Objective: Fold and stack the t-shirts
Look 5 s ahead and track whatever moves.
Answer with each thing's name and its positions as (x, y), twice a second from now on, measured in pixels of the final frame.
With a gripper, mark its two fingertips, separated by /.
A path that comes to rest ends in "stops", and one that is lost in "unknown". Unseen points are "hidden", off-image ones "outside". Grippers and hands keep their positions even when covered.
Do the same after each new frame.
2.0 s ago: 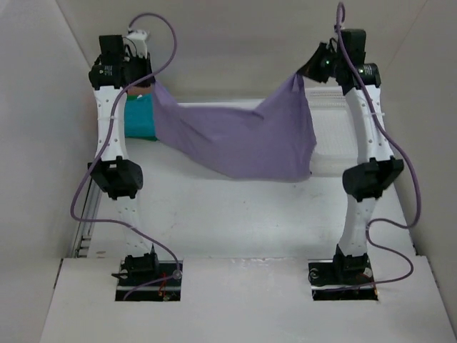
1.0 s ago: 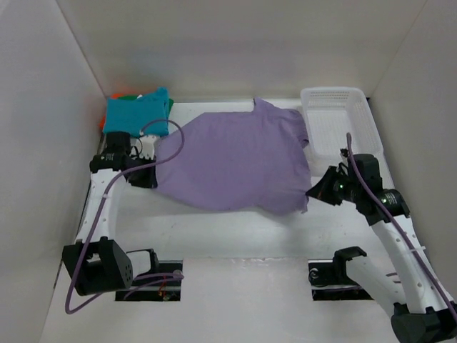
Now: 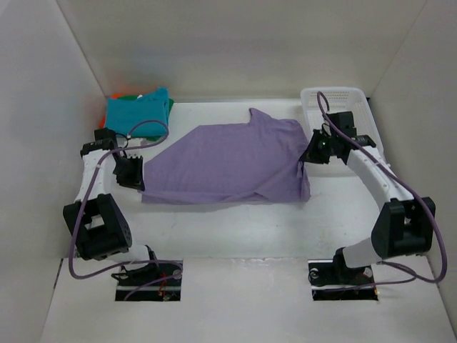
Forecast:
purple t-shirt: (232, 163) (232, 161) (232, 160) (232, 159) (232, 159) (232, 161) (230, 170) (230, 182) stops
robot's left gripper: (143, 189)/(143, 189) (145, 187)/(145, 187) (140, 180)/(142, 179) (135, 172)/(147, 176) (143, 192)/(153, 201) (144, 193)/(144, 193) (126, 198)/(126, 198) (123, 190)/(132, 201) (137, 166)/(148, 169) (148, 167)/(156, 168) (160, 175)/(161, 176)
robot's right gripper: (301, 158)/(301, 158) (301, 148)/(301, 148) (294, 134)/(297, 135) (292, 149)/(302, 152) (298, 183)/(309, 187) (310, 184)/(310, 184) (309, 211)/(310, 211) (314, 215)/(326, 215) (265, 154)/(272, 154) (256, 156)/(265, 157) (264, 163)/(272, 165)

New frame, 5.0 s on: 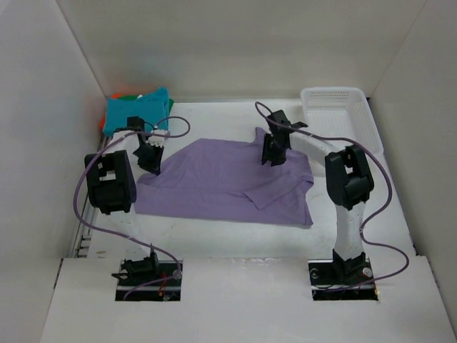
purple t-shirt: (228, 182) (236, 184) (243, 186) (243, 186) (243, 186) (233, 183) (221, 176) (218, 181) (219, 190) stops
robot's left gripper: (159, 174)/(159, 174) (184, 203)/(185, 206) (179, 186)/(186, 197) (187, 172)/(196, 177) (190, 184)/(190, 184) (173, 143)/(173, 143) (147, 116)/(147, 116) (149, 145)/(149, 145) (139, 177)/(139, 177) stops
robot's right gripper: (263, 163)/(271, 164) (267, 170)/(275, 172) (268, 173)/(276, 175) (269, 173)/(278, 175) (275, 160)/(283, 162) (264, 127)/(278, 130) (268, 141)/(268, 141) (269, 141)/(269, 141) (264, 194)/(268, 193) (270, 150)/(280, 151) (268, 164)/(270, 164)

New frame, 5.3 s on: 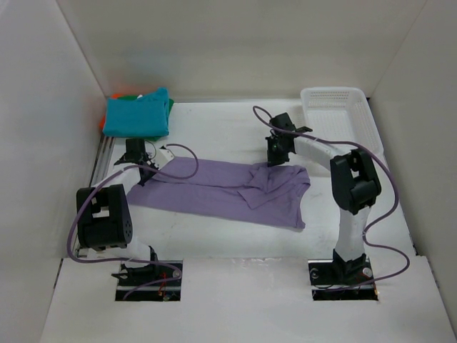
purple t-shirt: (219, 192) (218, 192) (218, 192) (218, 192) (218, 192) (218, 192) (215, 186) (212, 179) (211, 183) (211, 188) (211, 187)
robot's left gripper: (141, 177)/(141, 177) (140, 177)/(140, 177) (139, 177)/(139, 177) (139, 177)/(139, 177) (139, 177)/(140, 177) (139, 177)/(139, 177) (138, 140)/(138, 140) (138, 133)/(138, 133) (132, 164)/(132, 164) (129, 166)/(135, 175) (150, 115)/(158, 127)
robot's right gripper: (269, 165)/(269, 165) (276, 174)/(276, 174) (284, 215)/(288, 215) (281, 211)/(288, 213) (276, 222)/(283, 224) (278, 219)/(278, 219) (288, 157)/(288, 157) (305, 138)/(305, 138) (299, 165)/(299, 165) (294, 167)/(294, 167) (279, 145)/(279, 145)

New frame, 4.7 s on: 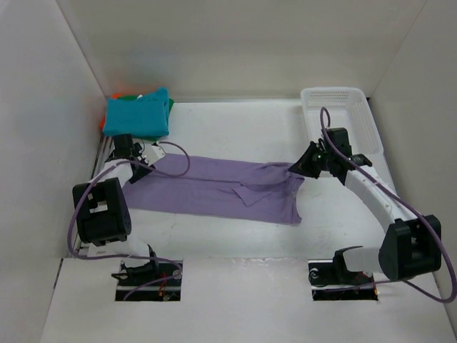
robot's left gripper: (125, 163)/(133, 174) (202, 115)/(206, 124) (263, 172)/(263, 179) (262, 177)/(262, 183) (261, 178)/(261, 179) (252, 171)/(252, 171) (247, 188)/(247, 188) (243, 191)/(243, 191) (246, 192)/(246, 192) (248, 182)/(248, 182) (244, 174)/(244, 175)
robot's right gripper: (290, 168)/(290, 168) (275, 137)/(275, 137) (273, 138)/(273, 138) (271, 137)/(271, 137) (271, 141)/(271, 141) (273, 160)/(273, 160) (274, 197)/(274, 197) (273, 209)/(273, 209) (276, 212)/(276, 212) (279, 193)/(279, 193) (285, 178)/(285, 179)

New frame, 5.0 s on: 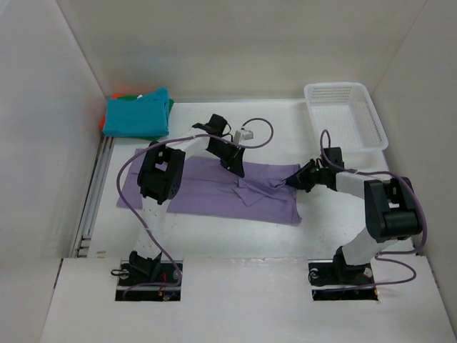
purple t-shirt: (211, 188) (211, 188) (211, 188) (211, 188) (210, 187) (206, 180) (202, 167) (203, 163) (204, 163) (208, 170) (206, 170)
robot's left gripper: (244, 176)/(244, 176) (242, 169)/(243, 170) (241, 172)/(242, 173) (193, 140)/(200, 143) (131, 157)/(142, 158) (126, 157)/(127, 157) (116, 180)/(127, 181) (115, 169)/(127, 172) (128, 175)/(131, 175) (143, 204)/(146, 205) (125, 210)/(133, 211)
robot's right gripper: (284, 181)/(284, 182) (286, 178)/(288, 183) (290, 174)/(295, 181) (292, 201)/(304, 210) (288, 216)/(297, 225) (285, 202)/(285, 203) (275, 128)/(279, 130) (275, 145)/(285, 148) (244, 191)/(256, 193) (218, 229)/(231, 232) (172, 244)/(183, 251)

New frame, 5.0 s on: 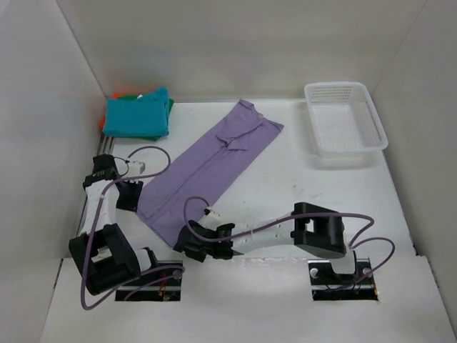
purple t-shirt: (206, 170) (206, 170) (206, 170) (206, 170) (215, 173) (225, 178) stops
robot's left gripper: (127, 209)/(135, 210) (122, 208)/(131, 208) (122, 205)/(131, 205) (122, 205)/(131, 205) (136, 197)/(146, 201) (170, 213)/(170, 225) (173, 232)/(166, 241) (162, 233)/(162, 234) (169, 226)/(168, 228) (170, 230)/(165, 235) (170, 235)/(169, 236)
robot's right gripper: (175, 246)/(187, 252) (173, 241)/(184, 250) (170, 237)/(179, 245) (177, 239)/(177, 239) (218, 242)/(218, 242) (244, 248)/(244, 248) (235, 250)/(235, 250) (240, 251)/(240, 251) (230, 255)/(231, 255) stops

